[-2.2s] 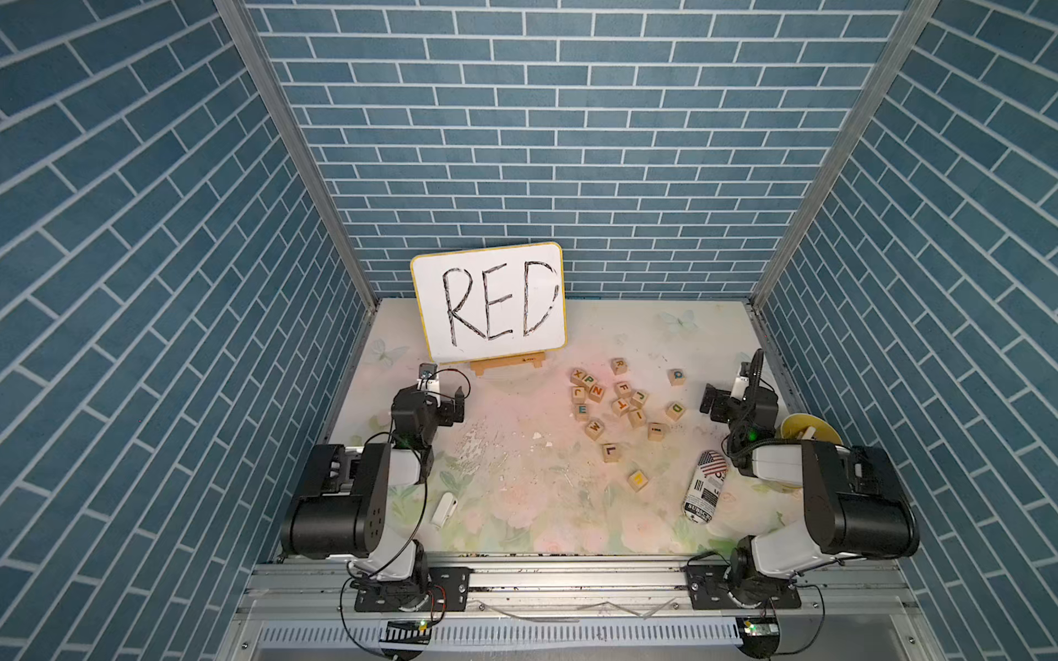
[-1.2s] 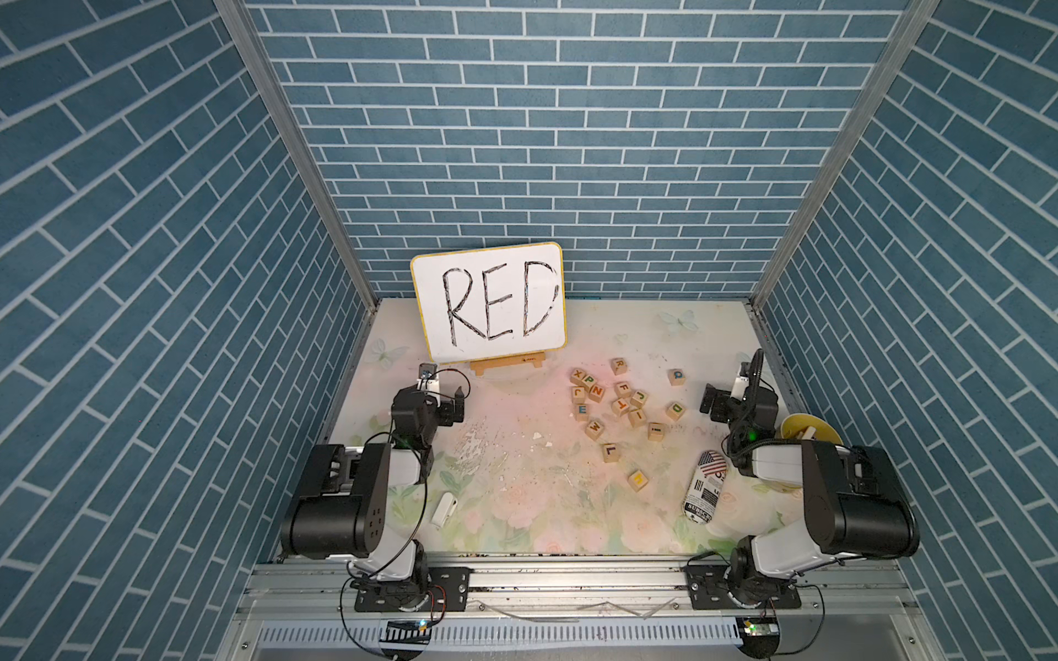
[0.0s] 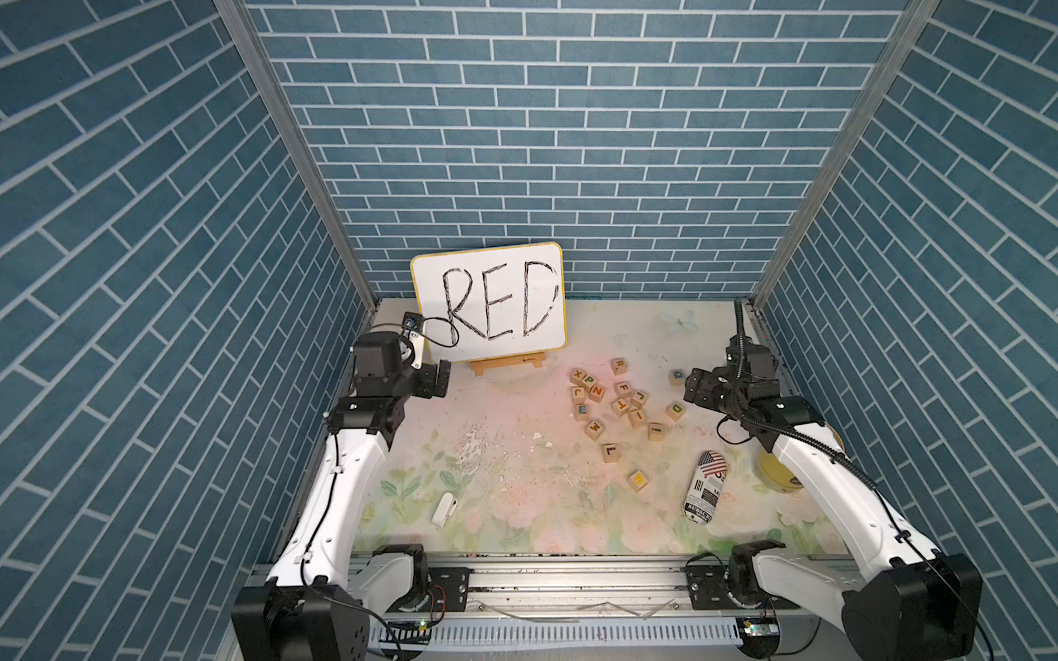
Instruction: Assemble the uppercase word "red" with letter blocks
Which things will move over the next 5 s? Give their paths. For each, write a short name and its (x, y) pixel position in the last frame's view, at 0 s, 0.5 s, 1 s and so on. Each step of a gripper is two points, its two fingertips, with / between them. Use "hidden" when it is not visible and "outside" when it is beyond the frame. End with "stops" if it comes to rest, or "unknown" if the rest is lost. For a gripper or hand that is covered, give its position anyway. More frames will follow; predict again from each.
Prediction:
robot's left gripper: (400, 354)/(446, 363) (392, 368)/(439, 382) (403, 379)/(447, 397) (409, 400)/(451, 425) (422, 408)/(460, 430) (424, 406)/(462, 428) (424, 406)/(463, 427) (424, 406)/(463, 427) (423, 407)/(463, 427) (421, 400)/(462, 419) (420, 398)/(461, 417)
robot's right gripper: (687, 381)/(723, 392) (674, 406)/(705, 415) (648, 372)/(676, 377) (623, 351)/(648, 351) (614, 362)/(635, 361) (611, 368)/(631, 366) (608, 366)/(622, 363) (611, 370)/(625, 367) (616, 373)/(625, 371) (587, 366)/(597, 361) (536, 426)/(544, 418)

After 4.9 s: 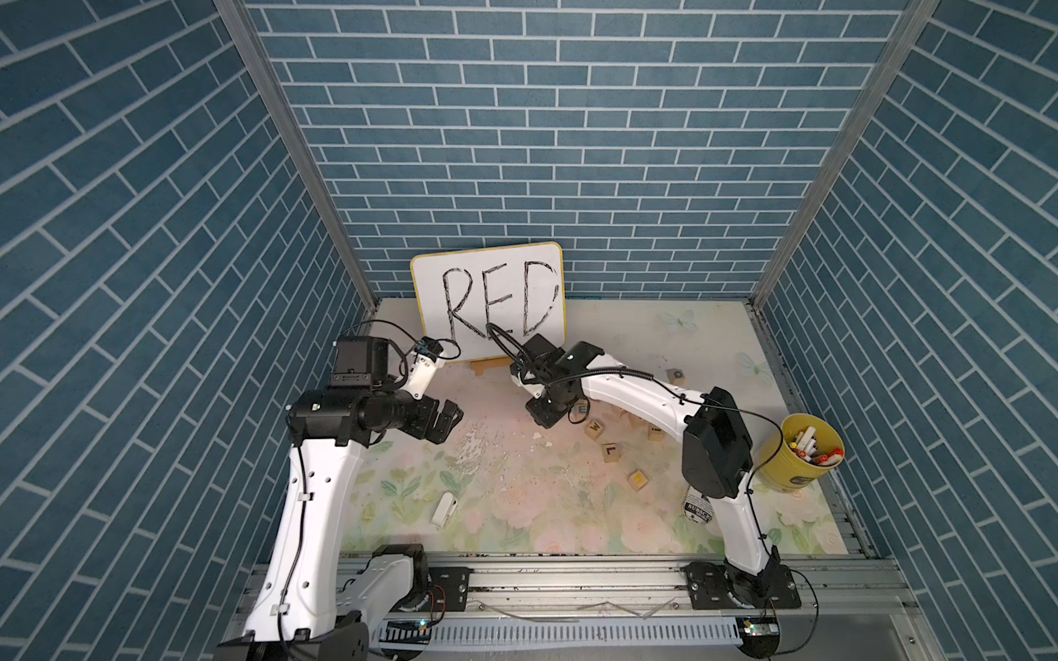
robot's left gripper: (420, 397)/(461, 416) (420, 399)/(461, 420) (422, 401)/(463, 422) (420, 394)/(462, 415) (442, 395)/(479, 414) (503, 407)/(530, 432) (526, 420)/(549, 445) (526, 424)/(546, 445) (528, 427)/(544, 444) (530, 428)/(543, 441) (526, 423)/(535, 432)
robot's right gripper: (538, 421)/(547, 413) (533, 443)/(542, 435) (529, 442)/(540, 431) (523, 431)/(539, 415) (568, 378)/(586, 370) (600, 395)/(618, 391) (629, 389)/(648, 387) stops

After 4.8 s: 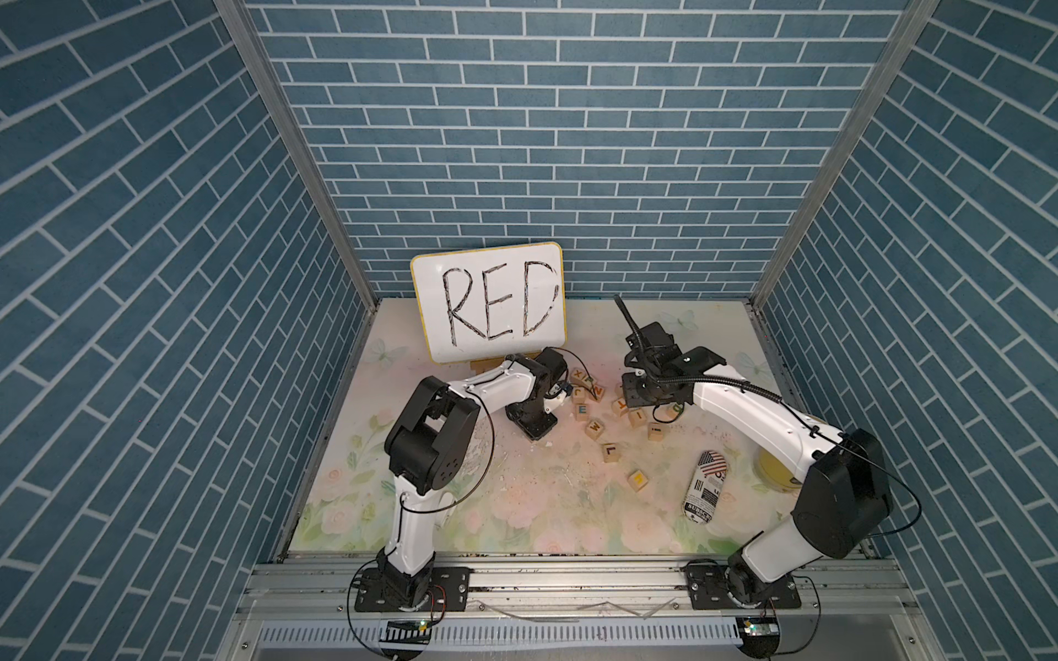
robot's left gripper: (530, 429)/(538, 438) (500, 406)/(510, 413) (453, 419)/(465, 423) (443, 424)/(455, 426) (440, 424)/(452, 425) (439, 427)/(452, 429) (433, 422)/(456, 425) (423, 390)/(457, 400) (426, 370)/(466, 391) (432, 380)/(470, 400) (431, 383)/(470, 402)
robot's right gripper: (626, 394)/(644, 393) (624, 393)/(641, 391) (619, 396)/(635, 394) (619, 397)/(635, 396) (619, 402)/(635, 401) (619, 406)/(636, 404) (617, 406)/(637, 404) (604, 408)/(624, 404) (599, 388)/(623, 385) (582, 408)/(604, 404) (576, 413)/(597, 410)

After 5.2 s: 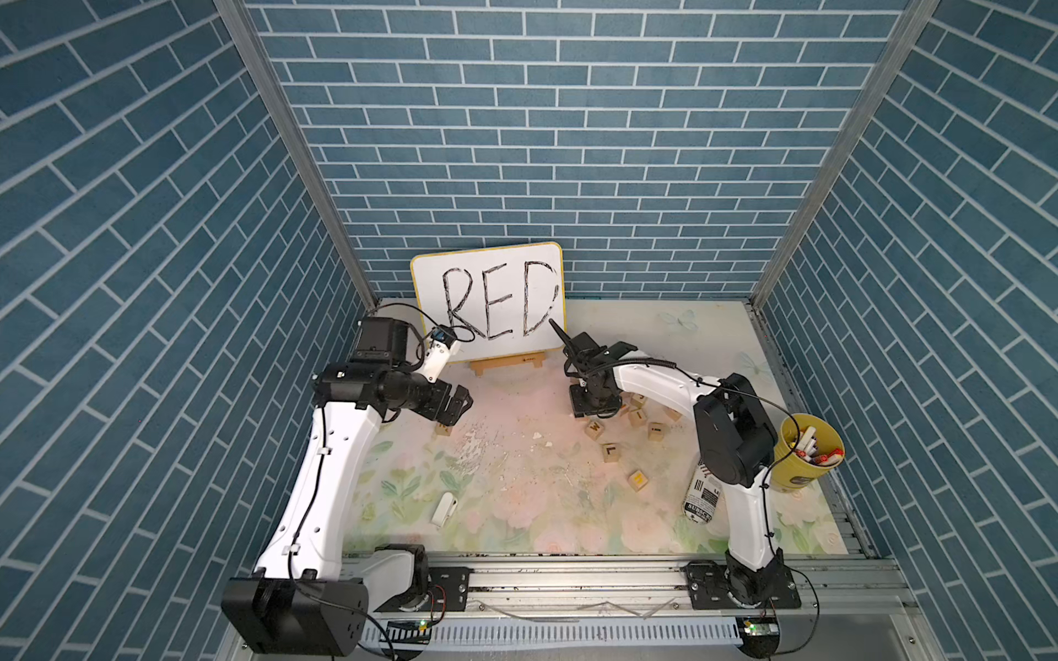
robot's right gripper: (576, 414)/(594, 411) (573, 415)/(591, 412) (573, 414)/(590, 412) (570, 411)/(586, 409) (571, 413)/(583, 412) (569, 413)/(588, 411) (569, 407)/(587, 405) (567, 410)/(584, 408) (569, 413)/(584, 410) (571, 414)/(583, 411) (562, 403)/(573, 402)

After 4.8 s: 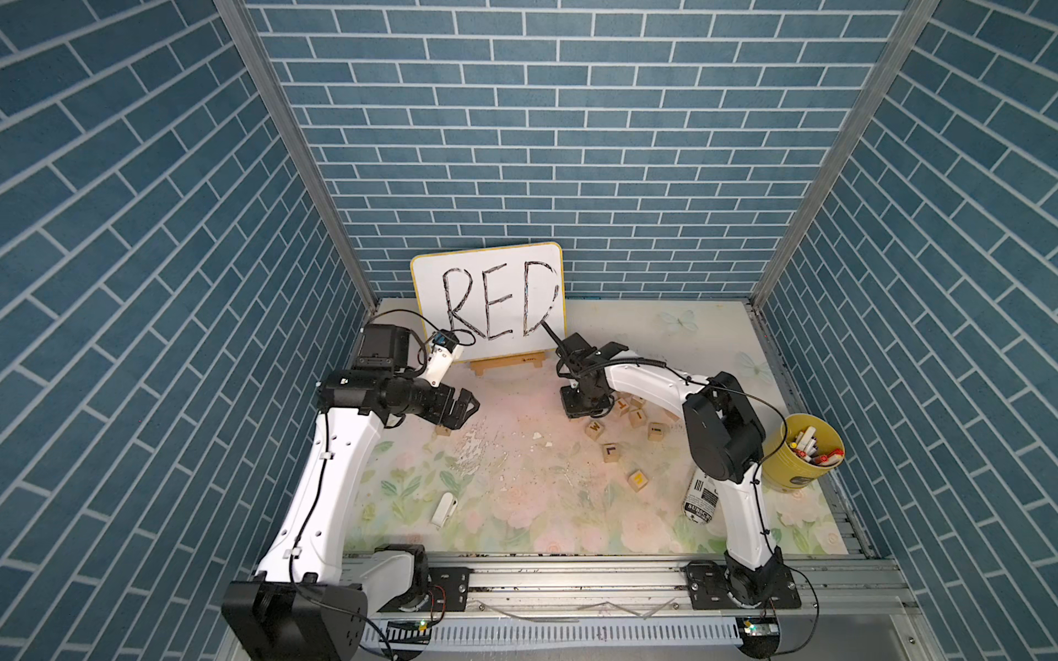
wooden letter E block: hidden hidden (542, 355) (532, 342) (519, 337) (516, 335) stops
robot's left gripper: (440, 390)/(478, 407) (462, 366)/(494, 390) (483, 343)/(507, 375) (497, 334)/(516, 371) (500, 313)/(520, 350) (507, 313)/(525, 344) (509, 315)/(524, 342) (511, 319)/(523, 340) (512, 318)/(521, 336) (513, 321)/(520, 334) (506, 330)/(514, 343)
robot's right gripper: (569, 415)/(580, 413) (557, 374)/(566, 376) (535, 349)/(541, 356) (527, 326)/(531, 335) (516, 328)/(519, 337) (513, 329)/(516, 337) (511, 328)/(514, 337) (511, 325)/(514, 333) (511, 325)/(513, 334) (510, 324)/(513, 335) (519, 311)/(530, 325)

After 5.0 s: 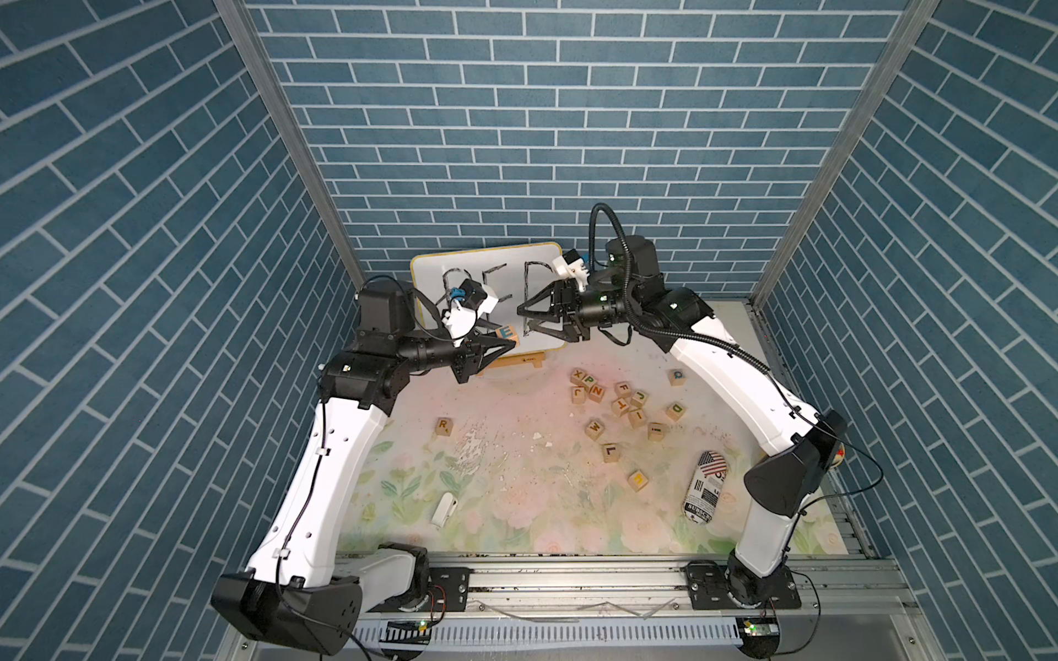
wooden letter E block: (509, 334) (504, 362) (514, 390) hidden hidden hidden hidden hidden hidden hidden (570, 416)
robot's left gripper: (506, 330)/(514, 343) (505, 361)/(512, 373) (516, 389)/(522, 400) (525, 403)/(530, 413) (528, 406)/(533, 416) (539, 403)/(543, 412) (564, 393)/(569, 402) (572, 405)/(577, 414) (572, 410)/(577, 419) (565, 411)/(574, 426) (553, 368)/(570, 395)
robot's right gripper: (519, 311)/(530, 325) (544, 355)/(563, 360) (538, 376)/(557, 380) (545, 395)/(565, 398) (544, 399)/(563, 403) (564, 403)/(583, 406) (602, 413)/(622, 417) (617, 409)/(638, 414) (616, 408)/(636, 414) (614, 408)/(635, 414) (606, 402)/(626, 405)

